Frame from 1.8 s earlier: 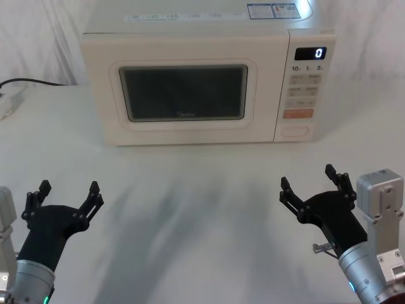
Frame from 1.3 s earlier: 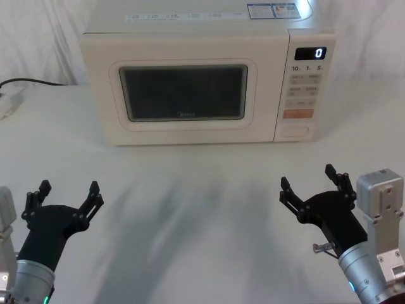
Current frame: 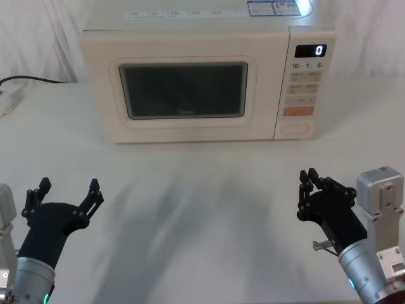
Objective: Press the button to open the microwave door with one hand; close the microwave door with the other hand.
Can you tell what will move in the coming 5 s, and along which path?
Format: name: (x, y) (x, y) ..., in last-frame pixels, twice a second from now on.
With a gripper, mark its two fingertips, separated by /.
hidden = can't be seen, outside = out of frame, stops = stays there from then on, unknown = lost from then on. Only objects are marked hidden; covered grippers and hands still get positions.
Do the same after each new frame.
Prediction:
right black robot gripper: (302, 171)/(311, 169) (305, 172)/(311, 170) (302, 162)/(308, 161) (296, 153)/(301, 151) (292, 145)/(297, 144) (296, 137)/(300, 136) (296, 130)/(300, 129) (298, 128)/(302, 127) (298, 126)/(302, 126) stops

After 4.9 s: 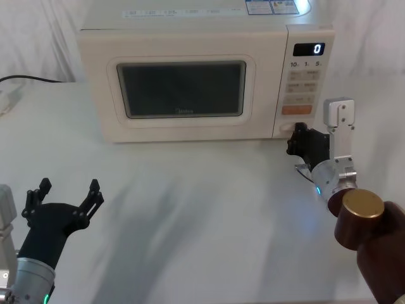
cream microwave door with window: (185, 87) (184, 89) (184, 89) (184, 88) (185, 87) (185, 87) (172, 113) (156, 137) (138, 148) (135, 150) (135, 151)
right black robot gripper: (297, 123)/(302, 123) (295, 125)/(300, 125) (292, 125)/(297, 125) (292, 124)/(297, 124) (292, 123)/(297, 123) (292, 123)/(297, 123) (292, 124)/(297, 124) (293, 124)/(298, 124) (297, 127)/(302, 127) (301, 135)/(306, 135) (309, 145)/(314, 145)

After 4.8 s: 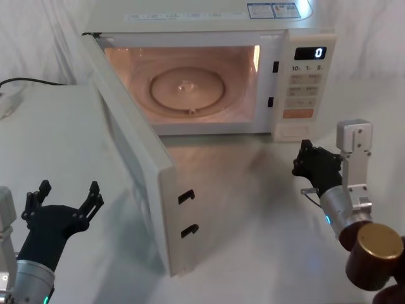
left black robot gripper: (46, 182)/(94, 182) (46, 182)/(94, 182) (46, 180)/(94, 181) (46, 179)/(94, 180) (47, 179)/(94, 180) (51, 180)/(90, 181) (59, 182)/(80, 183) (66, 184)/(72, 184) (66, 181)/(72, 182) (65, 168)/(71, 169) (68, 134)/(75, 135)
right black robot gripper: (304, 141)/(309, 141) (317, 151)/(322, 151) (317, 150)/(325, 149) (312, 149)/(331, 147) (304, 149)/(338, 146) (301, 151)/(341, 146) stops

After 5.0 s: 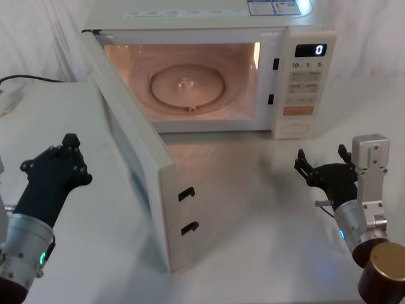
cream microwave door with window: (135, 149) (135, 149) (146, 143) (158, 137) (172, 124) (181, 113) (184, 106) (186, 100) (187, 96) (188, 92) (188, 90)
left black robot gripper: (68, 134)/(75, 135) (85, 112)/(91, 113) (110, 106)/(116, 107) (135, 100)/(142, 101) (155, 87)/(161, 88) (172, 74)/(177, 75) (178, 66)/(183, 68) (181, 60)/(187, 61) (187, 55)/(192, 56) (193, 52)/(198, 53) (198, 50)/(203, 51)

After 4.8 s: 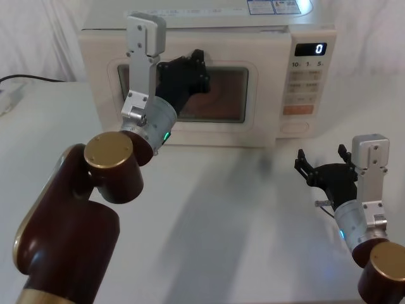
left black robot gripper: (197, 50)/(202, 51) (200, 49)/(205, 50) (204, 48)/(209, 49) (204, 48)/(210, 49) (205, 49)/(210, 50) (206, 49)/(211, 51) (203, 56)/(208, 57) (184, 84)/(190, 85) (146, 127)/(152, 128) (125, 157)/(131, 158) (124, 158)/(130, 159)

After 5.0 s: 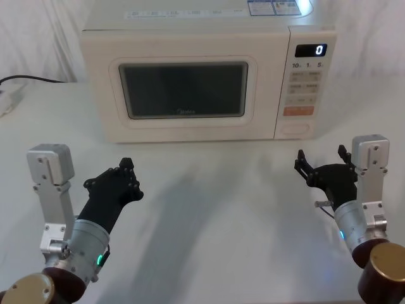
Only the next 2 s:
left black robot gripper: (124, 158)/(130, 159) (118, 157)/(139, 158) (112, 156)/(147, 157) (108, 157)/(151, 158) (108, 158)/(151, 160)

